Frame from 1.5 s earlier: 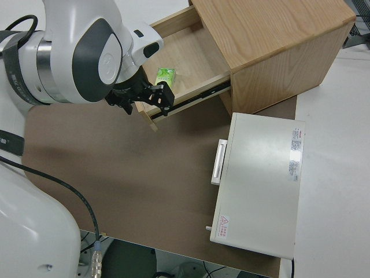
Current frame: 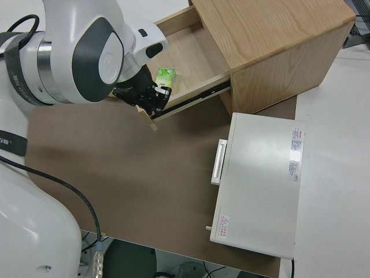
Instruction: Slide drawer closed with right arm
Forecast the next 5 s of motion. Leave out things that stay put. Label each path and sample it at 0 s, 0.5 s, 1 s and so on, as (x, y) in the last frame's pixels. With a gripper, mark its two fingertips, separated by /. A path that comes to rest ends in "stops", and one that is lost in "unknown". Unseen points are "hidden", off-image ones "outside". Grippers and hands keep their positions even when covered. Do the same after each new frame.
black robot gripper: (157, 114)/(150, 114) (144, 113)/(139, 113) (132, 112)/(127, 112) (122, 110)/(119, 111) (121, 108)/(117, 108) (119, 105)/(115, 106) (117, 103)/(114, 103) (116, 101)/(112, 102) (112, 99)/(109, 100) (110, 98)/(106, 99) (108, 97)/(105, 98)

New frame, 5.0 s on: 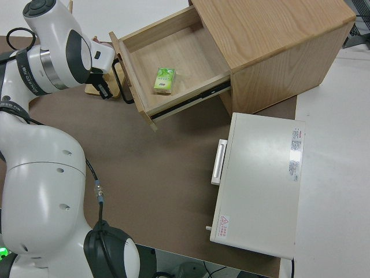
wooden drawer with black handle: (170, 71) (179, 67) (189, 62) (199, 58) (211, 53) (222, 48) (231, 44) (234, 43) (238, 41) stops
green drink carton: (164, 81) (175, 77) (185, 72) (196, 67) (206, 61) hidden hidden hidden hidden hidden hidden
black robot gripper: (108, 97)/(105, 98) (123, 94)/(120, 94) (139, 90)/(135, 91) (154, 87)/(150, 88) (170, 85)/(166, 86) (187, 87)/(184, 87) (203, 87)/(200, 88) (212, 87)/(208, 88) (215, 88)/(212, 88) (183, 89)/(179, 89) (150, 90)/(146, 90)

